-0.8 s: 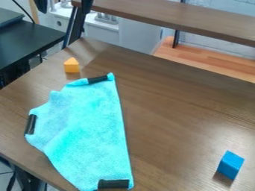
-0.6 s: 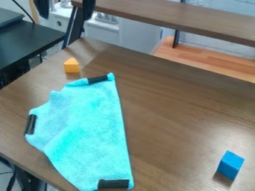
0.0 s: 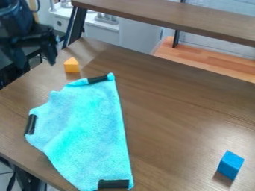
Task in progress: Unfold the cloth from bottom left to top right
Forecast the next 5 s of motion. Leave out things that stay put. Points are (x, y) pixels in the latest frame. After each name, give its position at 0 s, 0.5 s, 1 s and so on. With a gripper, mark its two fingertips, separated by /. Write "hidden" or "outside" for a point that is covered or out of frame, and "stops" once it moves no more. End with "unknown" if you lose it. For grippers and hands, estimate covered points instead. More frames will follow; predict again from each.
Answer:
turquoise cloth with black tape: (83, 132) (83, 132) (83, 132) (83, 132) (84, 132) (86, 132) (88, 132) (94, 130) (104, 128) (115, 126) (129, 127)
black robot gripper: (22, 68)/(53, 65) (19, 95)/(48, 96) (16, 113)/(43, 112) (21, 126)/(47, 123) (30, 123)/(50, 121) (38, 118)/(51, 117) (46, 112)/(52, 112) (76, 108)/(80, 109) (122, 106)/(125, 106) (163, 104)/(166, 104) (187, 105)/(190, 105)

